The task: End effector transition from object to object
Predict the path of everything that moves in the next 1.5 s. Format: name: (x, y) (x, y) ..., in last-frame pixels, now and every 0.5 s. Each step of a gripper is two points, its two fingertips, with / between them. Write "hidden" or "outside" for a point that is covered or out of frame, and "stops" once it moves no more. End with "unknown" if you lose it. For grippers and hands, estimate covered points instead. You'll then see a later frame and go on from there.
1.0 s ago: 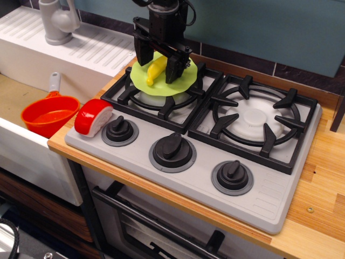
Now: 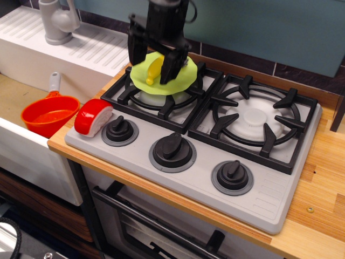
black robot gripper: (135, 64)/(164, 84) (110, 68)/(138, 89) (85, 81)/(112, 104) (65, 104)/(91, 128)

